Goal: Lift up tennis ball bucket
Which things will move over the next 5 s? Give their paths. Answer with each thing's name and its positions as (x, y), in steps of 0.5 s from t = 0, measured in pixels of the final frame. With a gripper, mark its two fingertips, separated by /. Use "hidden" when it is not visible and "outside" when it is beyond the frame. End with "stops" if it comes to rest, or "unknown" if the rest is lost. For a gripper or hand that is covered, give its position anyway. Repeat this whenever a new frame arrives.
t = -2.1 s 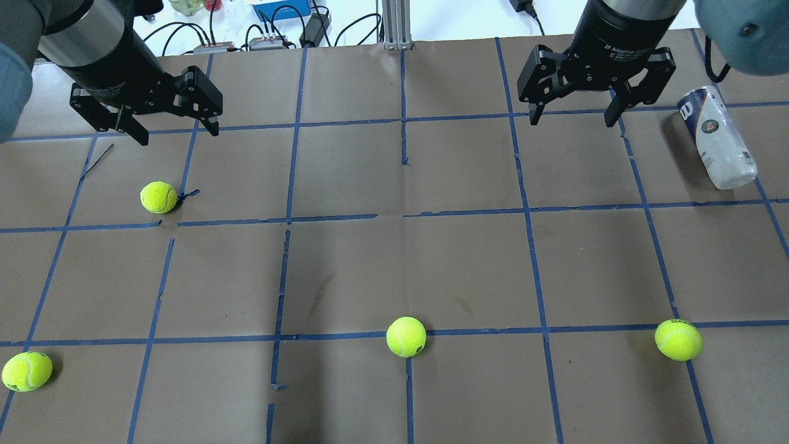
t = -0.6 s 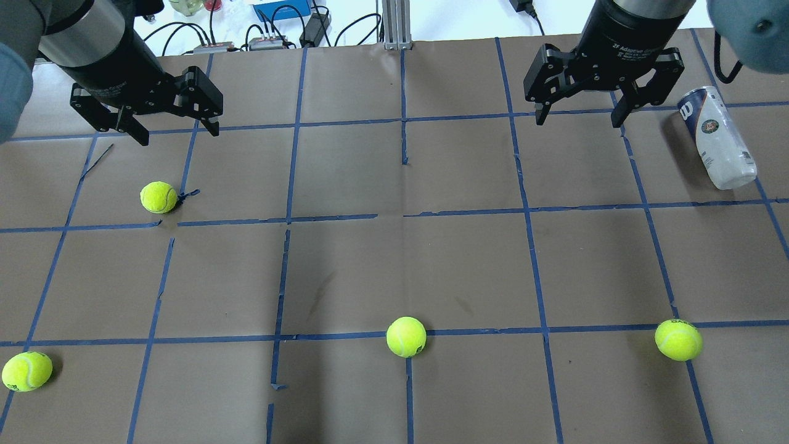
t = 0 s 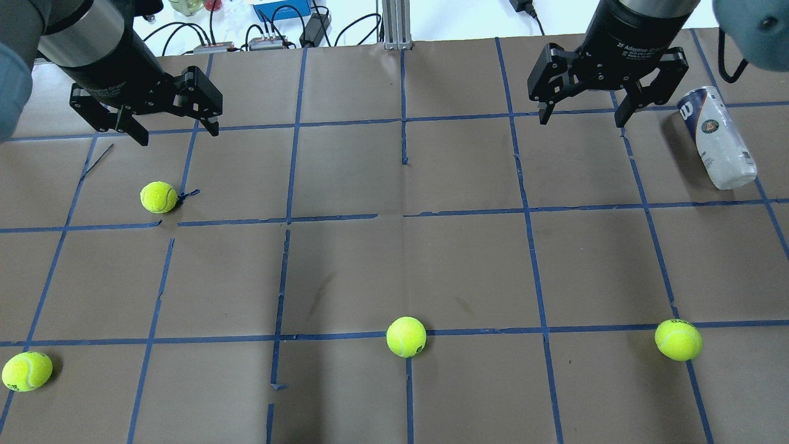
robot's right gripper: (545, 119)/(615, 122) (554, 114)/(623, 119) (560, 111)/(630, 117) (561, 110)/(632, 115) (562, 115)/(632, 120) (567, 125)/(635, 131) (657, 97)/(715, 105) (717, 110)/(769, 112) (717, 125)/(765, 127) (705, 129)/(749, 131) (694, 136)/(735, 137)

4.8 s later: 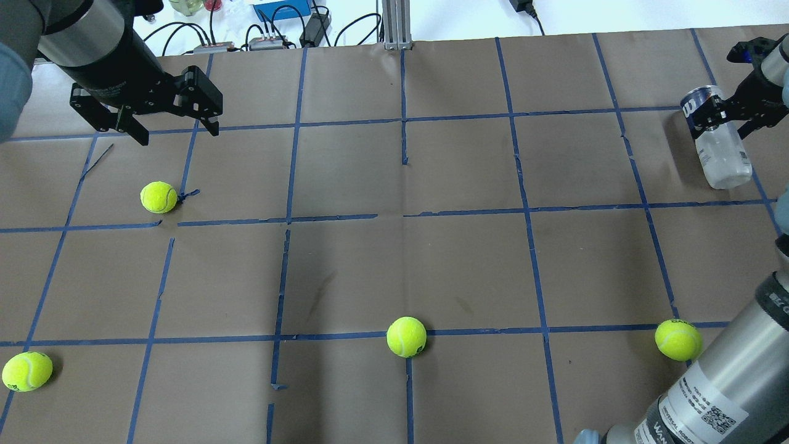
white and blue tennis ball can: (716, 137) (712, 137) (702, 132) (681, 125) (560, 117) (436, 145) (389, 177) (380, 189) (376, 198) stops
robot's left gripper: (150, 139)/(214, 131) (150, 139)/(214, 131) (152, 139)/(216, 130) (154, 135)/(217, 126) (151, 135)/(215, 126) (150, 136)/(214, 128) (149, 136)/(213, 127) (149, 137)/(213, 129) (151, 137)/(215, 129) (155, 144)/(218, 135) (207, 161)/(257, 154)
robot's right gripper: (697, 134)/(740, 135) (693, 137)/(734, 138) (695, 141)/(728, 140) (673, 131)/(695, 128) (557, 127)/(570, 113) (441, 156)/(446, 134) (391, 193)/(392, 168) (388, 207)/(389, 176) (389, 215)/(391, 176) (390, 204)/(392, 163) (438, 173)/(444, 131)

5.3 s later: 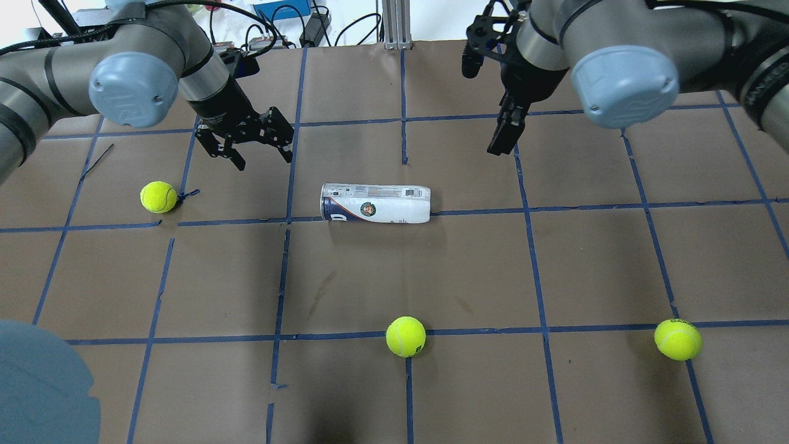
white and blue tennis ball can: (376, 203) (376, 203) (376, 203) (376, 203) (382, 203) (389, 202) (380, 170) (356, 119) (334, 102) (331, 107) (335, 117)
robot's left gripper: (245, 166)/(288, 159) (273, 174)/(307, 162) (297, 189)/(322, 170) (310, 200)/(333, 180) (334, 204)/(356, 186) (353, 194)/(364, 186) (368, 150)/(370, 148) (350, 95)/(353, 93) (342, 80)/(345, 80) (343, 90)/(346, 90) (349, 108)/(351, 108)
robot's right gripper: (494, 151)/(506, 108) (532, 147)/(553, 103) (544, 139)/(587, 106) (560, 145)/(615, 120) (564, 135)/(629, 121) stops

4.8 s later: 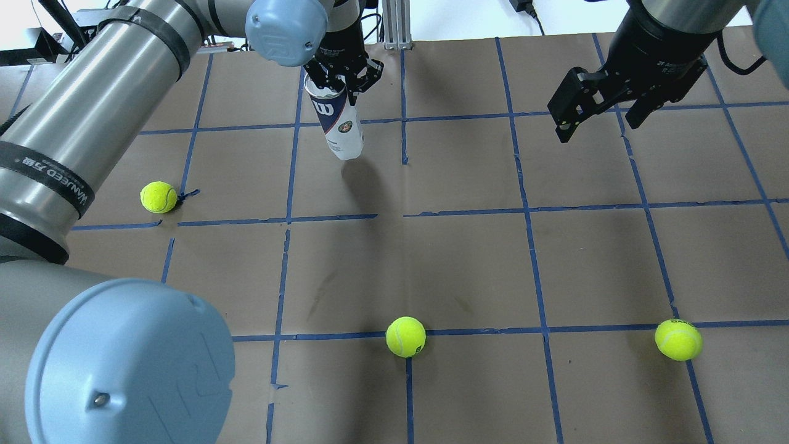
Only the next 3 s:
robot's left gripper: (347, 100)/(350, 101) (348, 111)/(352, 112) (324, 88)/(365, 94) (254, 73)/(313, 76) (195, 134)/(257, 132) (179, 144)/(242, 141) (179, 144)/(242, 141)
robot's right gripper: (563, 136)/(627, 124) (564, 137)/(628, 125) (566, 145)/(637, 142) (568, 144)/(640, 143) (574, 141)/(647, 138) stops

